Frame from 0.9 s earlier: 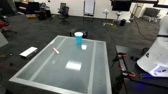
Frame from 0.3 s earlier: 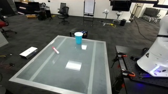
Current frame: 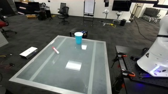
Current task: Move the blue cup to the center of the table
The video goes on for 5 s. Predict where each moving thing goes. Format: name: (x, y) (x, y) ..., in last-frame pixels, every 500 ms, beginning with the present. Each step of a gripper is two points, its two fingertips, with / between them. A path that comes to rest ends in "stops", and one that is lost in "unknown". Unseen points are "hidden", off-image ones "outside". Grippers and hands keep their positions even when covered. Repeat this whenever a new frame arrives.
gripper: (105, 2)/(106, 6) (91, 6)/(92, 10) (84, 11)/(85, 15) (82, 19)/(83, 23) (82, 24)/(82, 28) (83, 27)/(83, 31) (82, 28)/(83, 32) (82, 32)/(82, 37) (82, 35)/(82, 39) (82, 38)/(82, 40) (81, 39)/(81, 39)

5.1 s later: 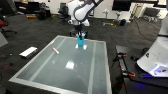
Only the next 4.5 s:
blue plastic cup: (81, 39) (77, 42) (74, 48) (71, 51) (69, 53) stops
gripper: (81, 39)/(81, 40) (78, 43)/(78, 43) (75, 49)/(75, 49) (72, 54)/(73, 54) (70, 55)/(70, 55) (68, 52)/(69, 57) (67, 47)/(69, 55) (69, 42)/(71, 51) (73, 39)/(72, 48) (74, 39)/(73, 48)

